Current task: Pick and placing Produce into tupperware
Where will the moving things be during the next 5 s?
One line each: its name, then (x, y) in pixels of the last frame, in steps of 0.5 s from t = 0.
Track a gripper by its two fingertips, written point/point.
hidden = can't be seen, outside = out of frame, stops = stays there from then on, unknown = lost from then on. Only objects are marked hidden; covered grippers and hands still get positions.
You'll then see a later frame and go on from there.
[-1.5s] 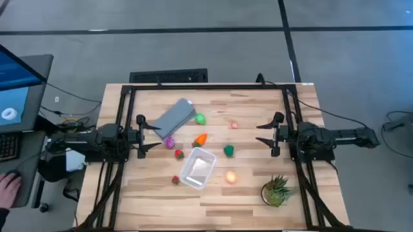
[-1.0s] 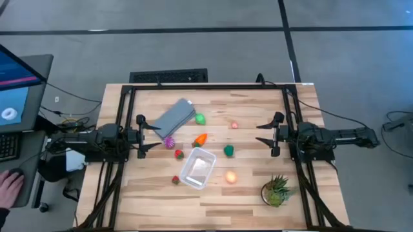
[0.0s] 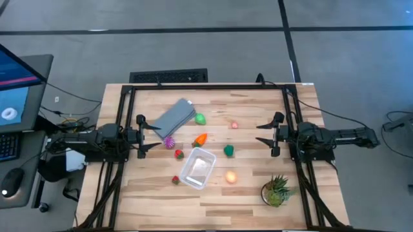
robot's left gripper: (162, 130)/(162, 143) (162, 130)/(162, 143) (162, 130)/(162, 143) (162, 130)/(162, 143) (162, 130)/(162, 143) (162, 130)/(162, 143) (162, 130)/(162, 143) (162, 130)/(162, 143) (162, 129)/(161, 141) (161, 125)/(162, 137) (158, 119)/(162, 131)

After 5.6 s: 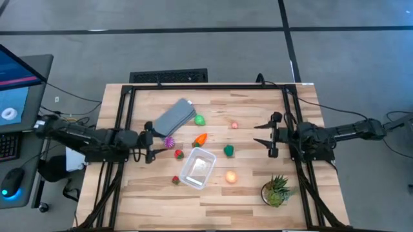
robot's right gripper: (253, 138)/(254, 126) (246, 134)/(248, 123) (245, 139)/(246, 128) (247, 149)/(246, 138) stops

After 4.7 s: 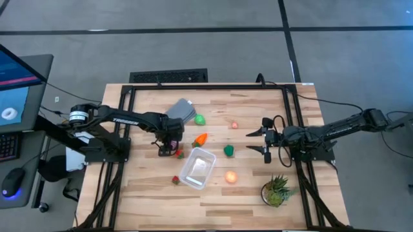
purple striped toy onion: (172, 143) (171, 143) (177, 150) (187, 156) (193, 158) (195, 159) stops
robot's left gripper: (172, 139)/(171, 148) (174, 138)/(173, 148) (181, 145)/(179, 157) (195, 152)/(193, 164) (200, 154)/(197, 166) (199, 156)/(197, 165) (188, 151)/(186, 161) (165, 141)/(166, 151) (156, 144)/(157, 153) (156, 141)/(158, 150) (156, 140)/(158, 149)
robot's right gripper: (246, 146)/(246, 135) (246, 146)/(246, 135) (246, 146)/(246, 135) (246, 146)/(246, 135) (246, 147)/(246, 136) (247, 148)/(246, 137) (245, 144)/(246, 132) (232, 140)/(233, 129) (235, 125)/(237, 118) (231, 123)/(235, 116) (232, 127)/(236, 118)

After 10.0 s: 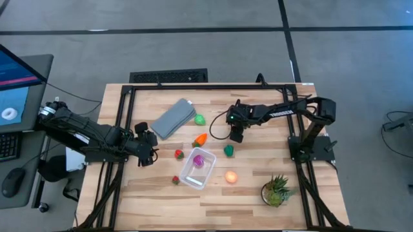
small pink toy fruit: hidden (234, 122) (230, 126) (219, 138) (209, 151) (200, 160) (196, 165) (193, 170) (190, 175) stops
robot's left gripper: (157, 140)/(158, 148) (157, 140)/(158, 148) (157, 140)/(159, 148) (158, 140)/(160, 149) (158, 140)/(160, 149) (158, 140)/(160, 149) (159, 140)/(161, 149) (160, 140)/(162, 149) (164, 139)/(166, 148) stops
robot's right gripper: (233, 128)/(235, 123) (232, 123)/(234, 117) (228, 130)/(229, 124) (219, 148)/(218, 141) (208, 158)/(207, 151) (198, 167)/(196, 160) (198, 168)/(197, 161) (199, 170)/(196, 159) (211, 166)/(209, 155) (228, 160)/(228, 149) (229, 153)/(232, 142)

